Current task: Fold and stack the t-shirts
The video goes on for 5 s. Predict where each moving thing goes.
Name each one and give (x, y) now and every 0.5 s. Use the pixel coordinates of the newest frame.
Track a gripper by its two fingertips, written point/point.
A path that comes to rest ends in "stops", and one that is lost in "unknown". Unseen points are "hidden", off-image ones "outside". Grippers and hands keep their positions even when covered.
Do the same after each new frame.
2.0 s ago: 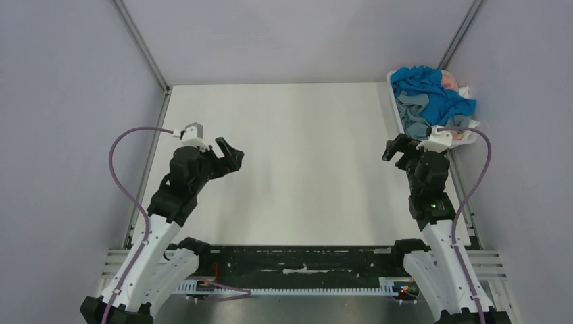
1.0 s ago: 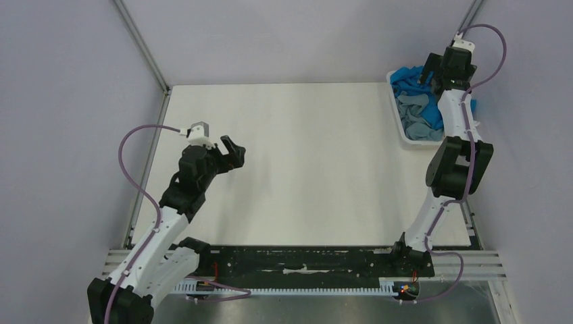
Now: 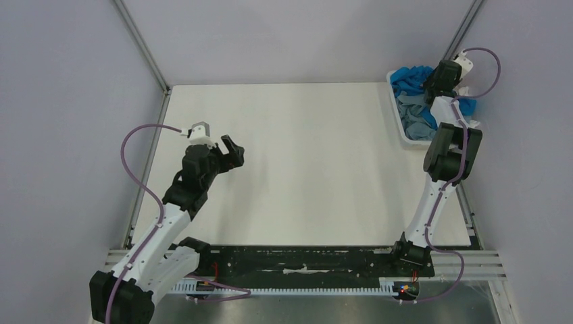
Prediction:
blue t-shirt: (433, 93) (432, 91) (439, 56) (382, 81) (319, 133) (326, 192) (326, 192) (327, 191) (328, 191) (328, 190) (322, 185)
robot's left gripper: (220, 154)/(241, 148) (220, 154)/(242, 148) (220, 154)/(241, 148) (218, 153)/(240, 147) (209, 168)/(229, 157) (241, 199)/(262, 192) (263, 212)/(281, 212) (291, 211)/(291, 211) (284, 211)/(284, 211) (281, 210)/(281, 210) (269, 175)/(269, 175)
robot's right gripper: (430, 83)/(439, 89) (439, 76)/(439, 76) outside outside (353, 92)/(357, 91) (363, 155)/(388, 157) (334, 156)/(357, 146) (304, 163)/(326, 150) (309, 167)/(323, 160) (327, 170)/(327, 170) (333, 142)/(334, 142)

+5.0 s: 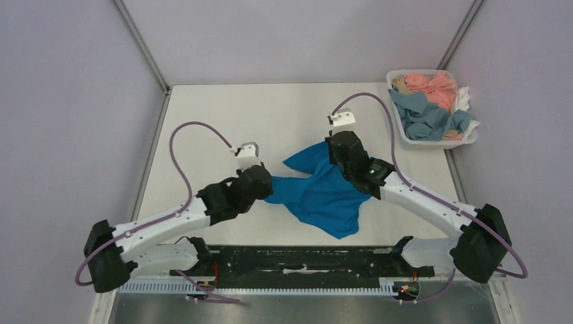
blue t-shirt: (324, 188) (284, 134) (299, 101) (291, 76) (283, 145) (283, 148) (283, 148) (282, 149) (281, 151) (281, 151) (289, 148)
robot's left gripper: (269, 180)/(269, 180) (236, 96)/(236, 96) (239, 38)/(239, 38) (234, 61)/(234, 61) (234, 189)/(234, 189) (234, 189)/(234, 189) (234, 191)/(234, 191) (232, 191)/(232, 191) (230, 191)/(230, 191) (230, 191)/(230, 191) (228, 175)/(228, 175)
robot's right gripper: (333, 143)/(334, 143) (339, 77)/(339, 77) (337, 27)/(337, 27) (353, 70)/(357, 70) (335, 178)/(358, 177) (273, 151)/(292, 137) (271, 148)/(286, 135) (284, 142)/(298, 134) (295, 133)/(304, 130) (297, 141)/(297, 141) (347, 134)/(347, 134)

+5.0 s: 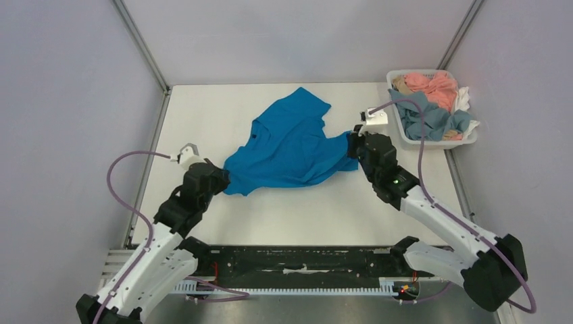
blue t-shirt: (290, 148) (282, 141) (273, 150) (278, 146) (284, 145) (284, 160) stops
robot's left gripper: (227, 171)/(227, 171) (177, 111)/(177, 111) (190, 56)/(190, 56) (197, 2)/(197, 2) (210, 125)/(210, 125) (208, 190)/(223, 178) (220, 176)/(236, 164) (224, 180)/(241, 169) stops
robot's right gripper: (349, 133)/(349, 133) (399, 85)/(399, 84) (384, 67)/(385, 67) (384, 17)/(384, 17) (364, 111)/(364, 111) (351, 179)/(373, 180) (354, 152)/(378, 155) (357, 135)/(372, 135) (360, 136)/(360, 136) (368, 126)/(378, 121) (350, 131)/(375, 126)

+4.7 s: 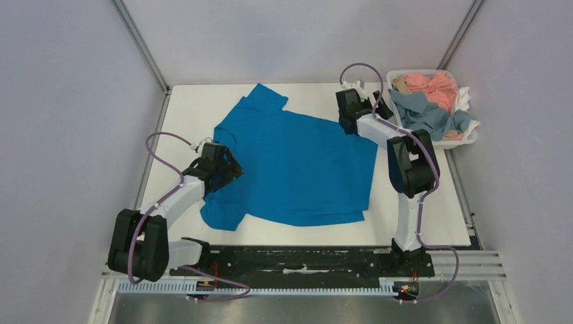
blue t-shirt: (286, 164) (286, 164) (286, 164) (286, 157) (286, 151) (286, 151) (286, 151) (286, 151) (288, 152) (290, 154) (291, 158)
robot's left gripper: (224, 182)/(241, 171) (227, 182)/(244, 172) (228, 183)/(245, 172) (229, 184)/(246, 173) (235, 175)/(251, 164) stops
robot's right gripper: (372, 121)/(392, 113) (350, 166)/(376, 164) (335, 213)/(357, 210) (337, 182)/(360, 183) (345, 163)/(367, 165) (337, 187)/(357, 185) (334, 187)/(355, 185) (329, 186)/(348, 183) (329, 187)/(349, 183) (334, 205)/(355, 203) (341, 209)/(364, 207)

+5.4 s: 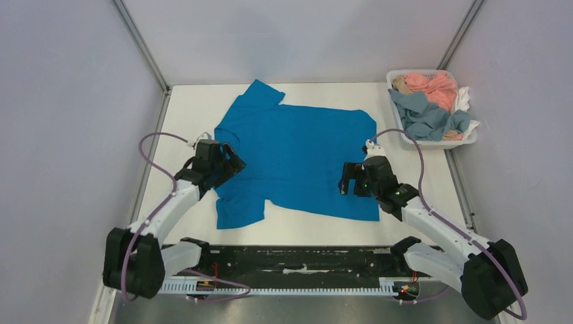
robot's left gripper: (228, 176)/(244, 164) (216, 219)/(230, 206) (222, 228)/(232, 220) (231, 219)/(239, 213) (238, 214)/(238, 214) (233, 221)/(233, 221) (232, 223)/(232, 223) (232, 221)/(232, 221) (234, 224)/(234, 224) (241, 222)/(241, 222) (250, 175)/(250, 175)
robot's right gripper: (339, 184)/(363, 184) (356, 179)/(381, 183) (360, 181)/(386, 184) (363, 180)/(390, 184) (367, 185)/(393, 189) (365, 207)/(389, 214) (364, 208)/(380, 214) (369, 213)/(377, 216) (377, 221)/(377, 221) (379, 217)/(379, 217) (375, 188)/(375, 188)

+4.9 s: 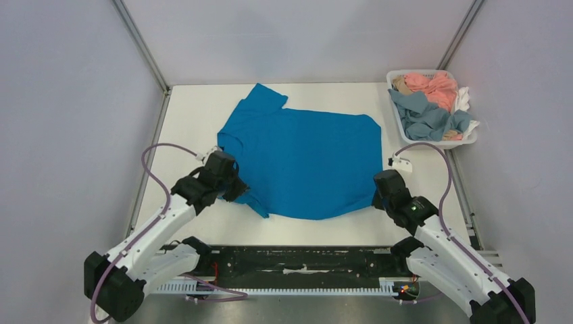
blue t-shirt: (296, 158) (295, 149) (294, 145) (294, 143) (294, 143) (291, 145) (289, 168) (289, 182) (293, 187) (298, 192) (298, 192)
robot's left gripper: (249, 188)/(249, 188) (247, 154)/(247, 154) (243, 138)/(243, 138) (240, 130)/(240, 130) (229, 134)/(245, 124) (235, 168)/(251, 158) (228, 204)/(245, 192) (227, 220)/(243, 207) (228, 207)/(245, 194) (230, 179)/(247, 167) (246, 125)/(262, 116)
robot's right gripper: (377, 196)/(377, 196) (378, 171)/(378, 171) (379, 161)/(379, 161) (377, 154)/(383, 156) (351, 145)/(375, 148) (333, 175)/(355, 174) (338, 200)/(359, 198) (340, 214)/(360, 213) (341, 224)/(362, 223) (346, 216)/(369, 216) (338, 185)/(361, 184)

